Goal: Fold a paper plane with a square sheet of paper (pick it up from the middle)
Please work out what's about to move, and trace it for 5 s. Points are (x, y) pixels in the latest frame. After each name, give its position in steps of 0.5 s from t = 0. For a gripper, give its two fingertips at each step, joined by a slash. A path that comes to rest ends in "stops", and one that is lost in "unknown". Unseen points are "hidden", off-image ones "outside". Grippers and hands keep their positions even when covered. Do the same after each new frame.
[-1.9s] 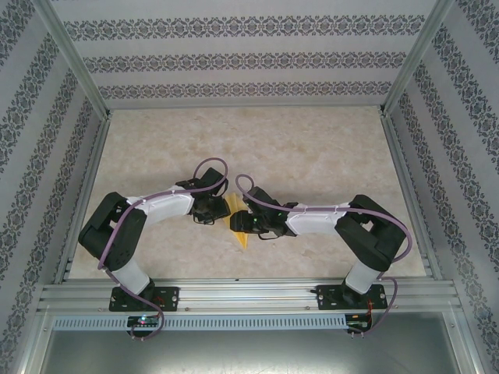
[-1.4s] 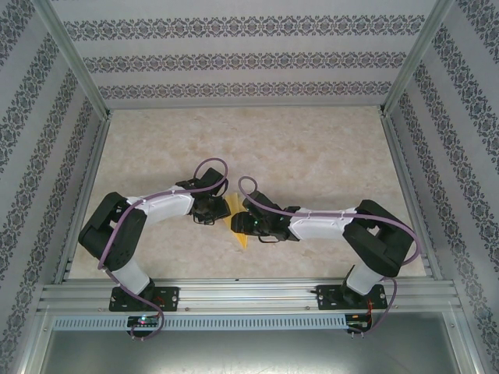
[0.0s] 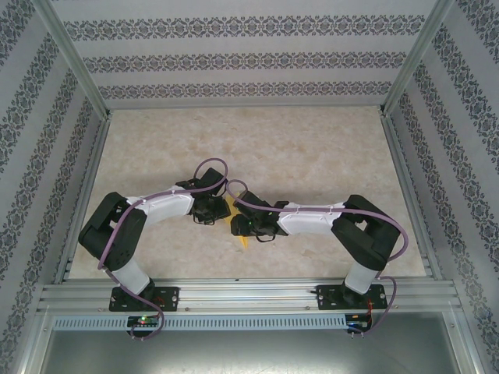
yellow paper plane: (236, 218) (236, 218) (237, 217) (237, 218) (237, 218) (240, 211) (250, 190) (253, 189) (253, 189) (253, 188) (255, 186)
robot's left gripper: (216, 218)/(226, 215) (216, 218)/(226, 215) (216, 218)/(226, 215) (216, 218)/(226, 215) (216, 218)/(226, 214) (213, 214)/(222, 211) (184, 209)/(196, 203) (172, 209)/(186, 203) (174, 211)/(188, 205) (173, 210)/(188, 203) (166, 205)/(183, 199)
robot's right gripper: (236, 228)/(247, 228) (240, 229)/(246, 228) (237, 227)/(247, 226) (234, 223)/(244, 223) (239, 229)/(245, 228) (241, 226)/(242, 226) (254, 191)/(256, 191) (255, 197)/(260, 196) (254, 197)/(259, 197) (251, 194)/(261, 195) (271, 169)/(287, 171)

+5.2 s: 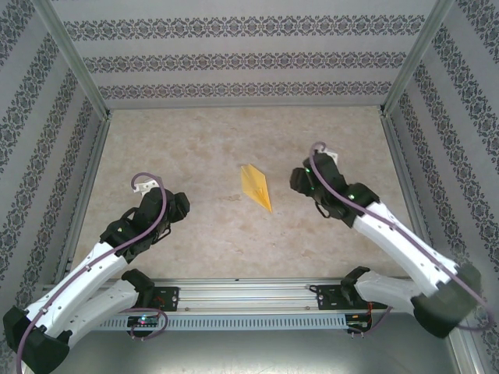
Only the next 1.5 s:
robot's left gripper: (164, 205)/(182, 198) (138, 193)/(166, 186) (135, 188)/(162, 184) (141, 180)/(168, 178)
robot's right gripper: (297, 175)/(315, 179) (341, 183)/(370, 190) (329, 177)/(356, 178) (325, 173)/(352, 175)

